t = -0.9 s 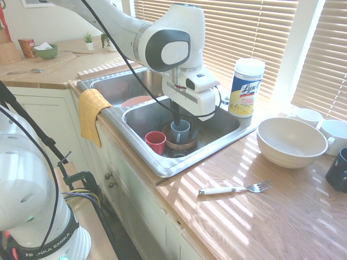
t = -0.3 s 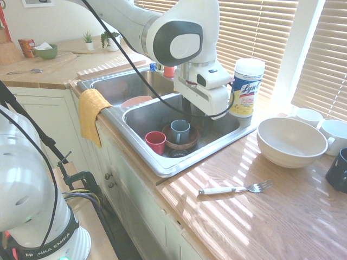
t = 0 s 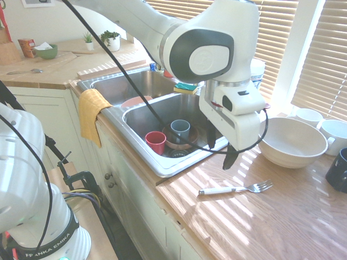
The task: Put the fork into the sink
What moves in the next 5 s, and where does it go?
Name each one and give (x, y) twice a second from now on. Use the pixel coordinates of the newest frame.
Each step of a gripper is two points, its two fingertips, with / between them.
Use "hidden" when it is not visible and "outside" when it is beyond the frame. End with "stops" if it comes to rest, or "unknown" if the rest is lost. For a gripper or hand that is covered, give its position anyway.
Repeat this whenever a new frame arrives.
white-handled fork: (236, 189) (236, 189) (236, 189) (236, 189) (241, 185) (252, 175) (241, 139) (202, 114) (181, 128) (180, 144) (182, 149)
gripper: (227, 162)/(212, 144) (232, 195)/(218, 172) (229, 200)/(216, 178) (225, 201)/(214, 182) (223, 196)/(217, 187) (225, 193)/(224, 192) (240, 134)/(239, 133) (188, 109)/(187, 109) (174, 132)/(174, 132) (175, 149)/(174, 148) (175, 156)/(175, 155)

